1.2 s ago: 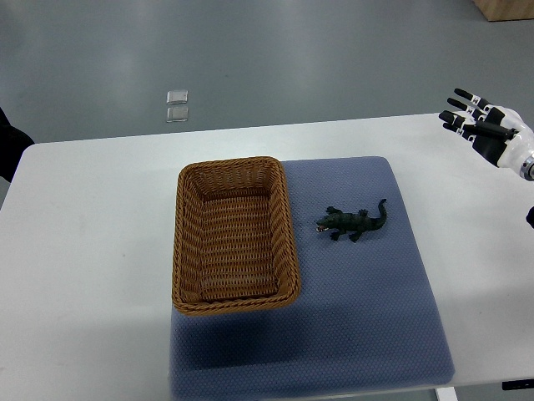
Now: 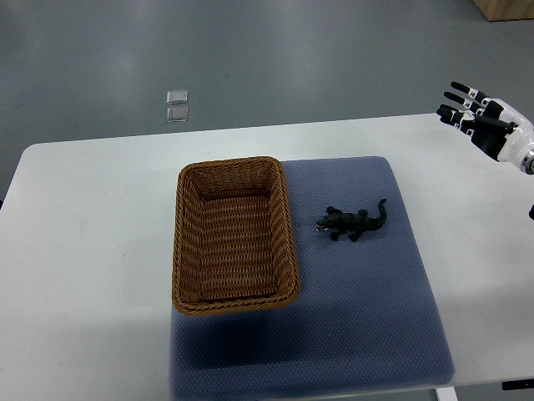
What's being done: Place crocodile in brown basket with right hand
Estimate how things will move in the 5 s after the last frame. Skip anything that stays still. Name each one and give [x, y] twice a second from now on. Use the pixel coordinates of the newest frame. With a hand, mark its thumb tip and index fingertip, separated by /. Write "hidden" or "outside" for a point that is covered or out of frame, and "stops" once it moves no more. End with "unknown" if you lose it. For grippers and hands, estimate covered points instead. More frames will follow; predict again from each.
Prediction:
white and black five-fingered robot hand: [441, 119]/[438, 111] [438, 113]/[436, 103] [411, 138]/[402, 102] [386, 183]/[358, 126] [383, 219]/[335, 173] [375, 227]/[325, 185] [372, 233]/[325, 189] [365, 241]/[323, 201] [355, 239]/[320, 208] [358, 240]/[325, 210] [359, 239]/[330, 211]

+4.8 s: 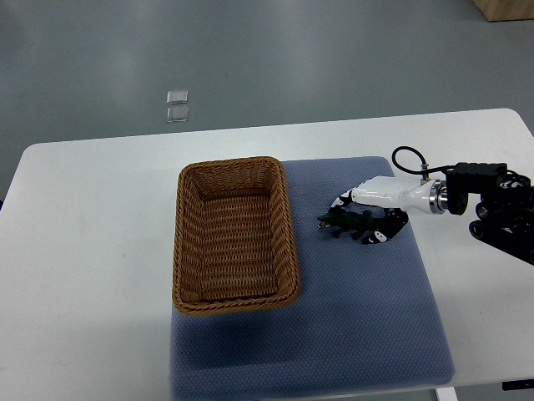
dark green toy crocodile: [353, 221] [354, 219] [352, 190] [311, 157] [220, 191] [226, 208] [232, 225] [236, 239] stops
white and black five-fingered robot hand: [363, 241]/[330, 211] [354, 235]/[330, 211] [352, 205]/[329, 181] [321, 175]/[291, 144] [239, 203]/[194, 178] [251, 213]/[201, 182] [263, 223]/[208, 187] [278, 211]/[230, 164] [326, 140]/[322, 95] [383, 117]/[398, 106] [400, 108]/[413, 104]

